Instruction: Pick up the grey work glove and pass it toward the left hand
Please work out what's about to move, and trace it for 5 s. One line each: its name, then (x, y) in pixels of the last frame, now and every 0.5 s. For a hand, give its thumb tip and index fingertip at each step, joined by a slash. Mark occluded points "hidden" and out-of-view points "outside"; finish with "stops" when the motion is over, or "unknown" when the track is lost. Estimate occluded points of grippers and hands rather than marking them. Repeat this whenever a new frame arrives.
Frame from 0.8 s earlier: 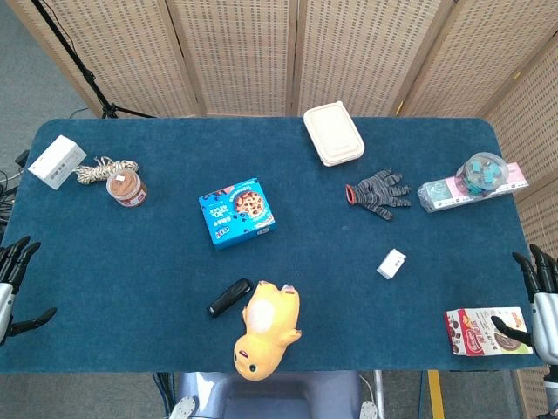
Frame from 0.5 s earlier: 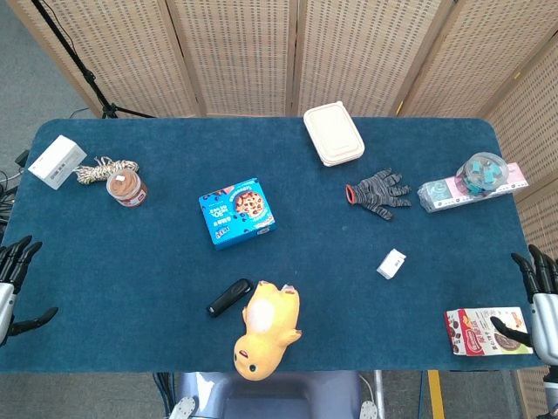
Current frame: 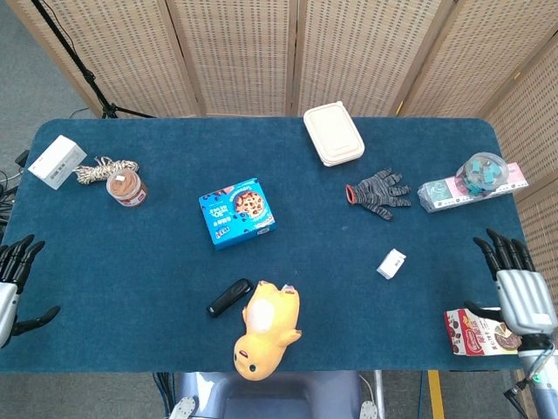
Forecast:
grey work glove with orange cuff: (378, 194) (378, 194) (378, 194) (378, 194) (377, 194) (370, 198) (361, 201) (332, 225) (306, 236) (293, 239) (281, 246)
left robot hand: (59, 307)/(44, 242) (61, 301)/(45, 237) (60, 296)/(43, 232) (57, 291)/(39, 228) (53, 290)/(33, 227) (53, 292)/(33, 228) (70, 290)/(62, 227) (109, 290)/(125, 228) (153, 297)/(186, 238) (179, 301)/(217, 246) (194, 300)/(235, 249)
right robot hand: (465, 304)/(474, 238) (425, 258)/(420, 199) (406, 237)/(405, 184) (389, 220)/(390, 174) (379, 221)/(380, 182) (373, 215)/(376, 191) (365, 213)/(365, 195) (340, 234)/(336, 217) (316, 246)/(313, 228) (302, 251)/(300, 233) (290, 257)/(289, 240)

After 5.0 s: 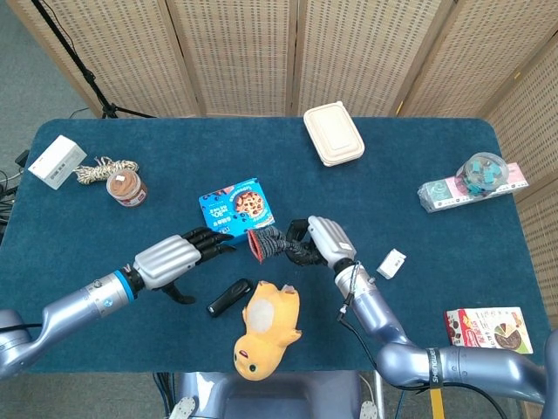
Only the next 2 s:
left robot hand: (194, 300)/(235, 249) (209, 302)/(250, 251) stops
right robot hand: (290, 257)/(289, 240) (282, 264)/(280, 248) stops

